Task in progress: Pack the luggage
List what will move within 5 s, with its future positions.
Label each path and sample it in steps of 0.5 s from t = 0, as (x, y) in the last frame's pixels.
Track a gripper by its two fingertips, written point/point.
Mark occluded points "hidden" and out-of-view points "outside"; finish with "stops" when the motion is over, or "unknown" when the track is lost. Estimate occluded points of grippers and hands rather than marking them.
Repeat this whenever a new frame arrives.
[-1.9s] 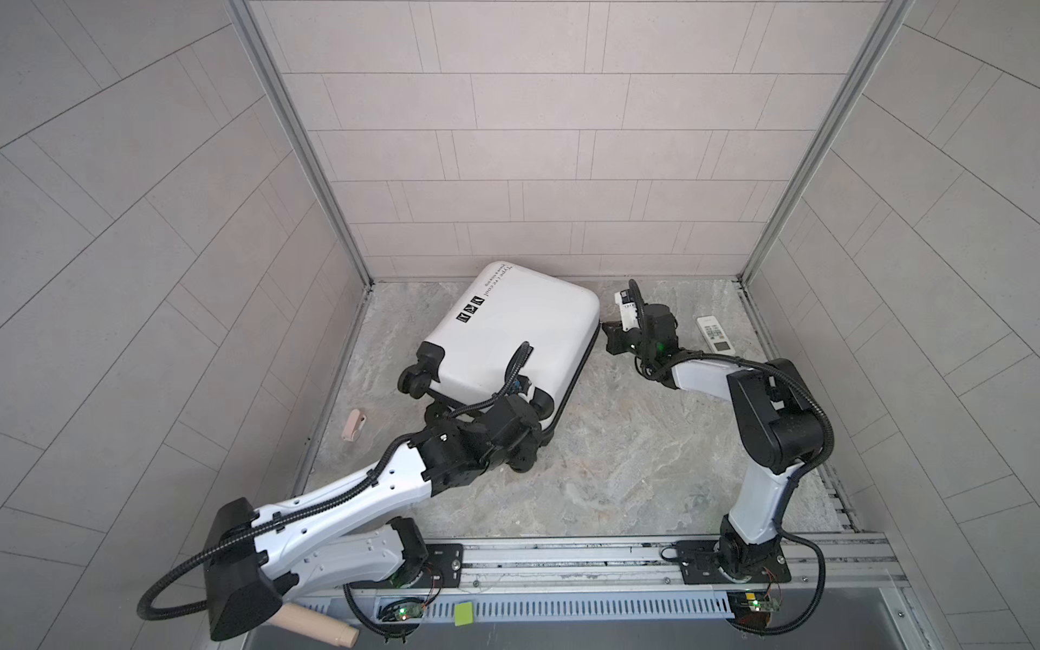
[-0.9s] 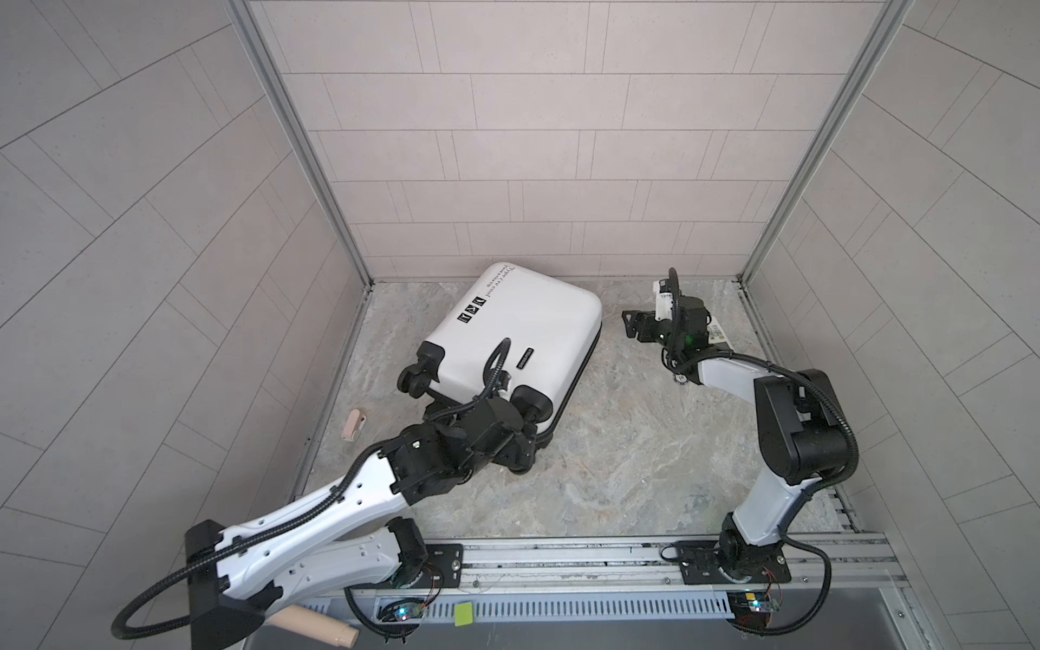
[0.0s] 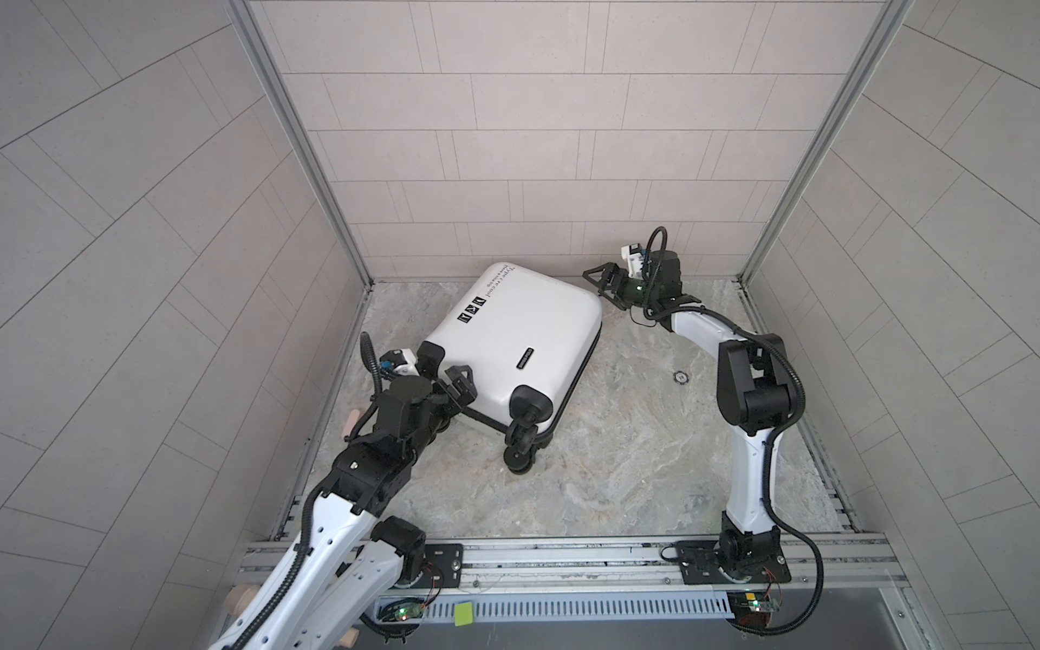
white hard-shell suitcase: (512, 354) (512, 354) (518, 357) (534, 357) (548, 356) (550, 355) (551, 354) (551, 354) (552, 353) stops
left gripper: (466, 369)/(474, 395) (466, 353)/(476, 377) (466, 342)/(476, 365) (475, 316)/(485, 337) (491, 287)/(499, 306) (492, 282)/(499, 302) (518, 339)/(517, 364) (541, 395)/(538, 421) (538, 392)/(538, 415) (527, 370)/(530, 393) (516, 348)/(522, 370)
right gripper: (583, 273)/(598, 292) (573, 281)/(590, 298) (576, 298)/(595, 315) (593, 324)/(612, 343) (611, 346)/(629, 367) (633, 353)/(646, 374) (646, 352)/(657, 367) (642, 346)/(650, 359) (635, 355)/(640, 368) (628, 371)/(631, 384) (622, 388)/(623, 401)

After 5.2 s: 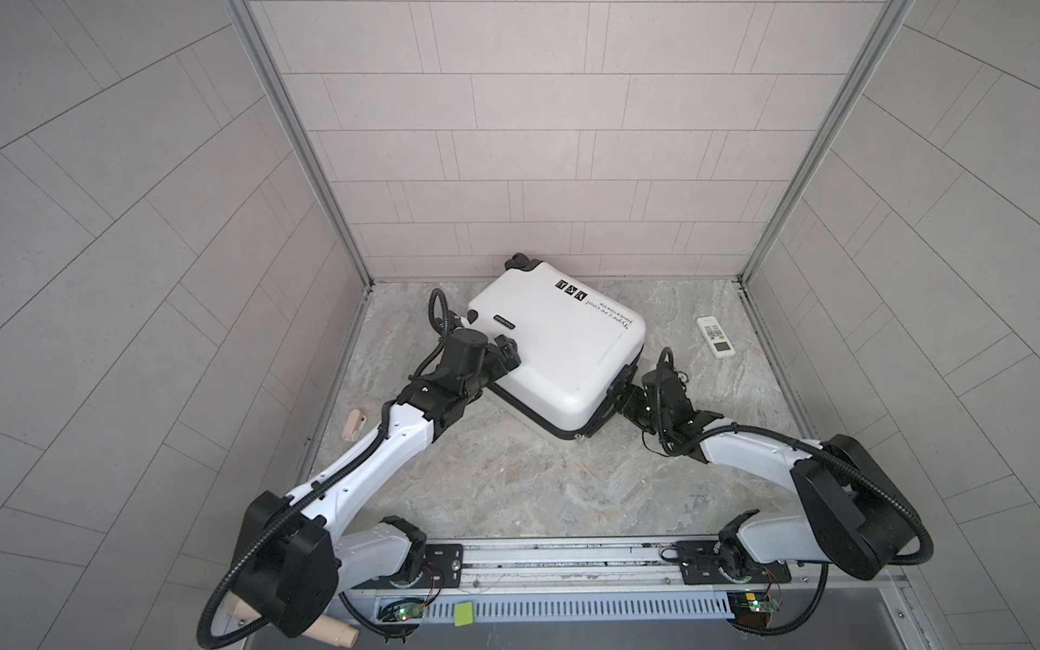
left gripper: (512, 340)/(518, 361) (517, 322)/(523, 343) (528, 305)/(535, 327) (516, 331)/(522, 354) (528, 327)/(533, 349) (524, 308)/(529, 329) (522, 291)/(529, 311) (523, 297)/(528, 318) (515, 352)/(512, 379) (525, 413)/(519, 441) (531, 406)/(528, 426)
right gripper: (619, 395)/(619, 408) (624, 405)/(624, 424) (635, 379)/(640, 403) (637, 329)/(646, 346) (628, 317)/(639, 335) (615, 325)/(627, 345) (607, 334)/(621, 353) (611, 338)/(625, 356) (628, 378)/(640, 397) (622, 403)/(635, 424) (614, 387)/(627, 406)

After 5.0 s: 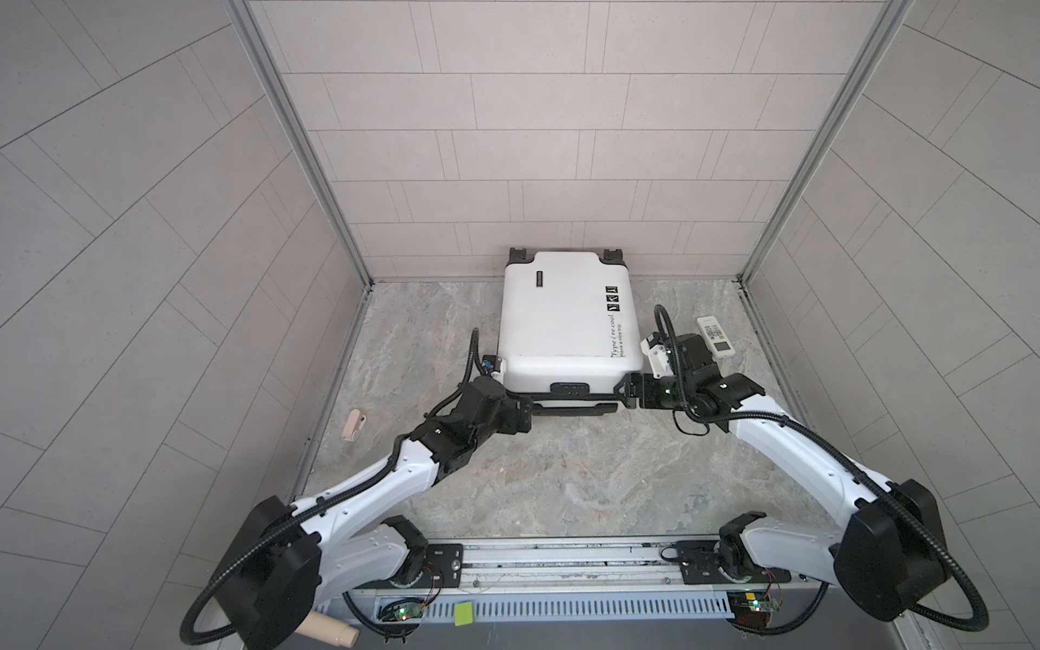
left gripper: (531, 406)/(528, 426) (526, 405)/(523, 426) (519, 406)/(515, 428) (512, 406)/(507, 431) (505, 408)/(501, 426) (510, 400)/(506, 416) (514, 392)/(510, 405) (512, 389)/(509, 399) stops

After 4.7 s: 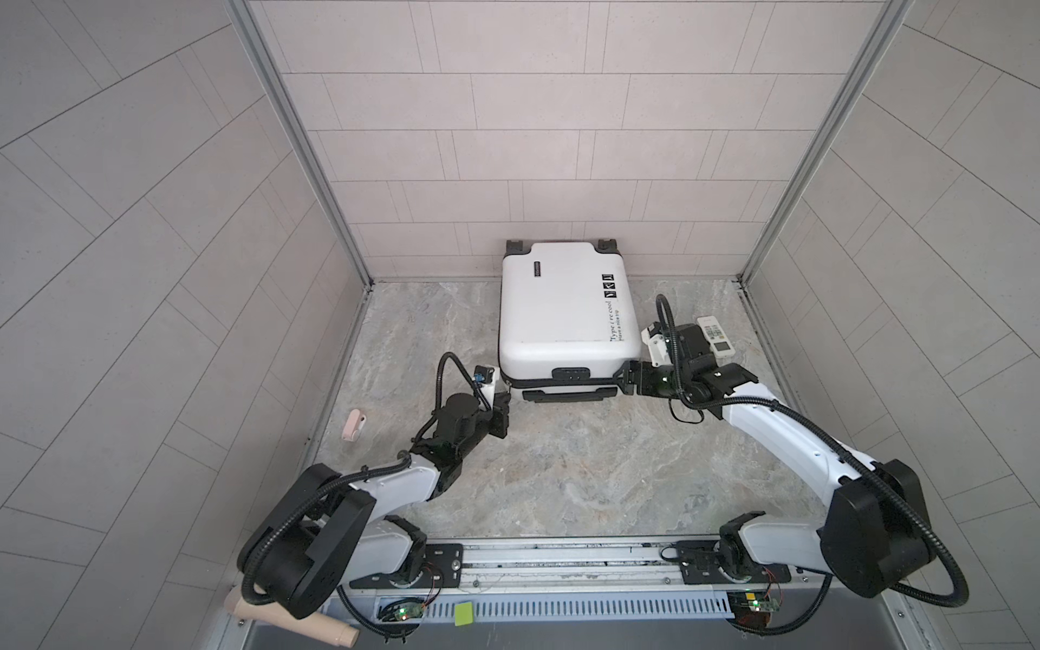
left gripper: (509, 388)/(509, 393) (509, 388)/(509, 393) (513, 389)/(513, 394) (518, 391)/(518, 396) (526, 392)/(527, 397) (539, 393)/(541, 398) (559, 393)/(561, 398) (576, 393)/(578, 398) (579, 392)/(581, 397) stops
right gripper: (614, 375)/(627, 393) (618, 364)/(629, 380) (615, 347)/(630, 364) (613, 333)/(629, 351) (612, 329)/(626, 347) (611, 329)/(626, 346) (611, 329)/(626, 347) (615, 331)/(630, 348) (635, 335)/(651, 352) (649, 342)/(664, 357) (645, 343)/(654, 357)

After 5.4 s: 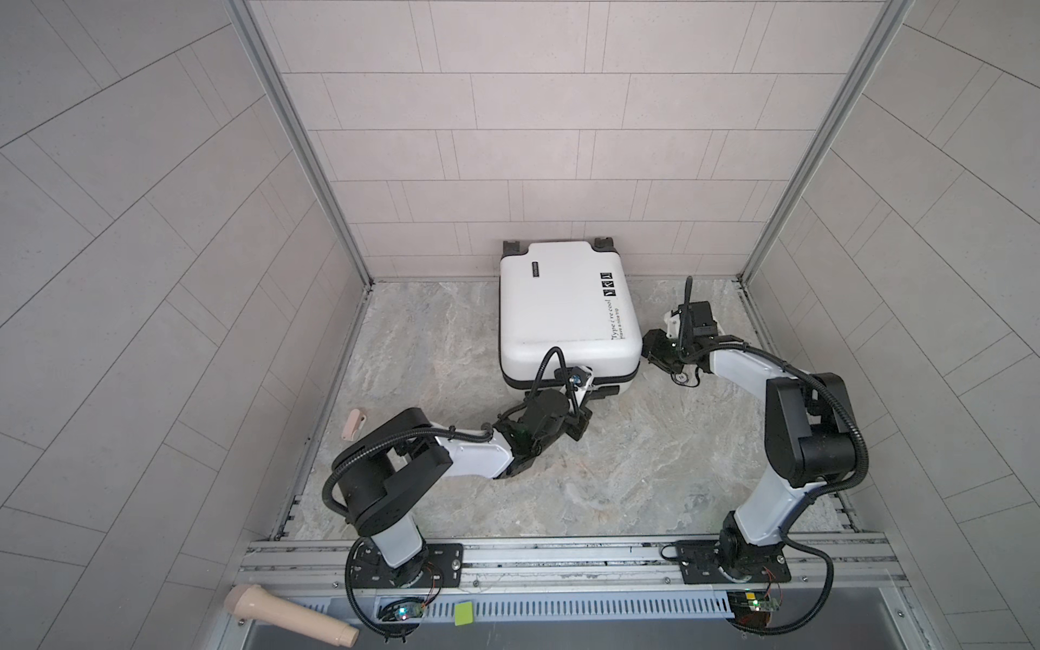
white hard-shell suitcase: (567, 318) (553, 325) stops
left gripper: (588, 392)/(590, 396) (600, 404)/(602, 409) (611, 407)/(613, 413) (619, 408)/(623, 415) (623, 408)/(628, 416) (628, 408)/(634, 417) (556, 397)/(571, 404) (466, 383)/(490, 386) (393, 372)/(427, 371) (393, 372)/(433, 368) (393, 372)/(439, 365)
right gripper: (642, 343)/(647, 356) (624, 357)/(628, 371) (616, 364)/(619, 378) (619, 366)/(624, 381) (627, 367)/(635, 381) (635, 369)/(646, 382) (650, 370)/(667, 377) (665, 371)/(690, 372) (677, 372)/(709, 367) stops

